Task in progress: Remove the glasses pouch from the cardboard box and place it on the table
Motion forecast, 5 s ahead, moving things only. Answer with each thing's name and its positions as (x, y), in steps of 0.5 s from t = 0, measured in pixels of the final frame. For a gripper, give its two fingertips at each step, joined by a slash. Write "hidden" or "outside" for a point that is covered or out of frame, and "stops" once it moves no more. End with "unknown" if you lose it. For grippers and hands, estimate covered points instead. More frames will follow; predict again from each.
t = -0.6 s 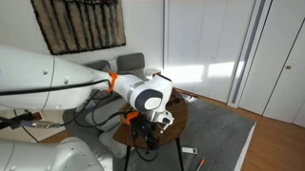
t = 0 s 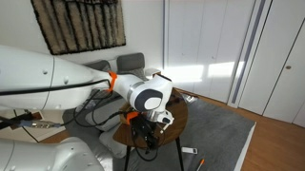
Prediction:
black glasses pouch: hidden hidden (145, 109) (145, 109) (145, 109) (145, 109) (145, 109) (145, 108) (144, 108) (147, 97) (161, 109)
gripper: (147, 153)/(136, 140) (155, 120)/(144, 110) (152, 92)/(142, 85) (148, 99)/(138, 92) (140, 102)/(129, 97) (147, 107)/(135, 104) (148, 111)/(137, 108) (148, 113)/(137, 111) (146, 114)/(138, 112) (149, 96)/(141, 94) (168, 110)/(159, 106)

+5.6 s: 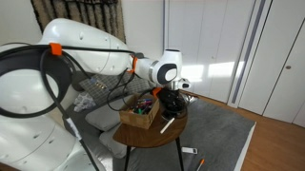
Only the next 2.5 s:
black glasses pouch: (170, 115) (176, 113) (183, 112) stops
gripper: (177, 117)/(168, 112) (191, 113)/(181, 112) (189, 113)/(179, 113) (189, 113)/(179, 113) (187, 114)/(177, 114) (186, 114)/(177, 114)

